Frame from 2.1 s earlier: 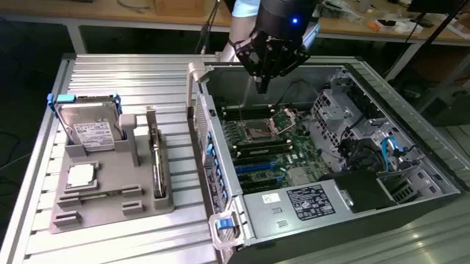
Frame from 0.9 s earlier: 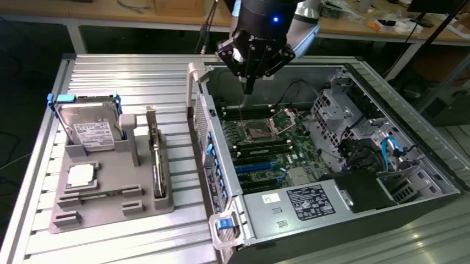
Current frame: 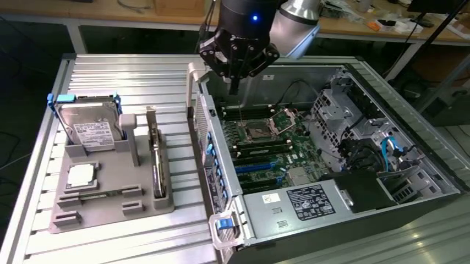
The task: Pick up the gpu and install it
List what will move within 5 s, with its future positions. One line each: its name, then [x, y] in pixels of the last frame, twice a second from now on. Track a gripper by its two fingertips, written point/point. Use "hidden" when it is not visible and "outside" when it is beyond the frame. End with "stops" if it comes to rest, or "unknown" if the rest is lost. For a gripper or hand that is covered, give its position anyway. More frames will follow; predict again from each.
gripper: [232, 91]/[232, 91] [222, 92]/[221, 92] [211, 92]/[211, 92] [200, 93]/[200, 93] [190, 93]/[189, 93] [179, 94]/[179, 94] [173, 94]/[163, 94] [169, 94]/[147, 94] [170, 93]/[134, 93] stops

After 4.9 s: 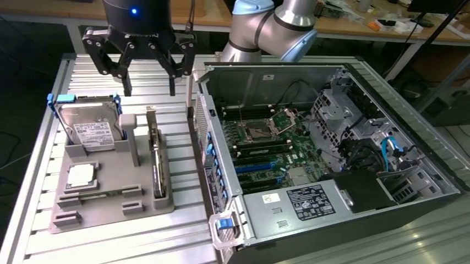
gripper: [171, 92]/[132, 93] [171, 92]/[132, 93] [171, 92]/[132, 93] [166, 94]/[137, 94] [159, 95]/[145, 95] [153, 95]/[151, 95] stops

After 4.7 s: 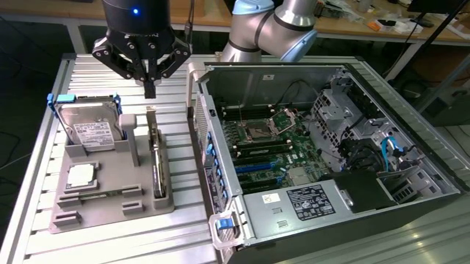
gripper: [152, 95]/[151, 95] [152, 95]/[151, 95] [153, 95]/[150, 95] [159, 97]/[144, 98] [168, 109]/[135, 111] [168, 114]/[136, 117] [168, 120]/[137, 123] [169, 124]/[138, 127] [169, 128]/[138, 130] [169, 131]/[139, 134] [169, 134]/[140, 137]

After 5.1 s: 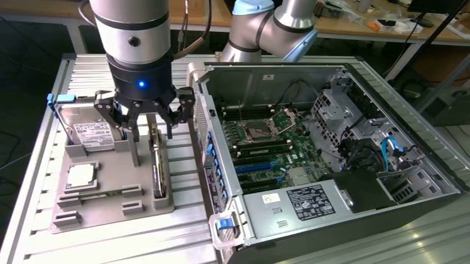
gripper: [169, 135]/[140, 138] [170, 138]/[140, 141] [170, 142]/[141, 145] [170, 147]/[142, 150] [170, 150]/[142, 153] [170, 153]/[143, 156] [170, 156]/[143, 159] [170, 159]/[144, 162] [170, 161]/[144, 165] [170, 162]/[144, 166] [165, 164]/[150, 166]

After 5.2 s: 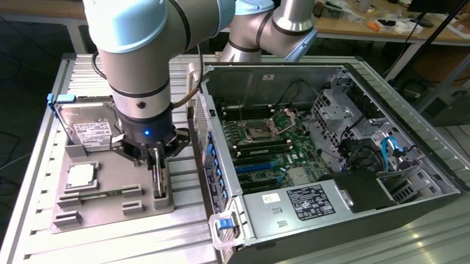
graphics card: [156, 161] [156, 161] [156, 160] [156, 156] [156, 153] [155, 147] [155, 142] [154, 138] [154, 133] [154, 129] [154, 123]
gripper: [163, 165]/[152, 166] [162, 165]/[153, 166] [162, 163]/[153, 165] [163, 159]/[154, 160] [163, 153]/[154, 155] [163, 147]/[153, 149] [163, 141]/[153, 143] [163, 138]/[152, 139] [163, 136]/[152, 137] [163, 130]/[152, 131] [162, 121]/[151, 122]

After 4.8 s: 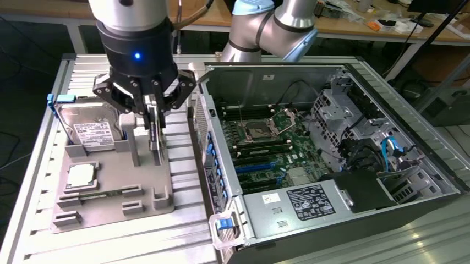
graphics card: [154, 126] [154, 119] [155, 114] [161, 110] [171, 107] [183, 105] [190, 102] [200, 100] [211, 97] [220, 96] [230, 96]
gripper: [162, 125]/[151, 126] [162, 115]/[150, 117] [163, 109]/[151, 110] [168, 105]/[156, 106] [178, 102]/[166, 103] [190, 100]/[179, 101] [196, 96]/[184, 97] [205, 92]/[193, 93] [215, 90]/[204, 91] [224, 89]/[213, 90] [233, 88]/[222, 89]

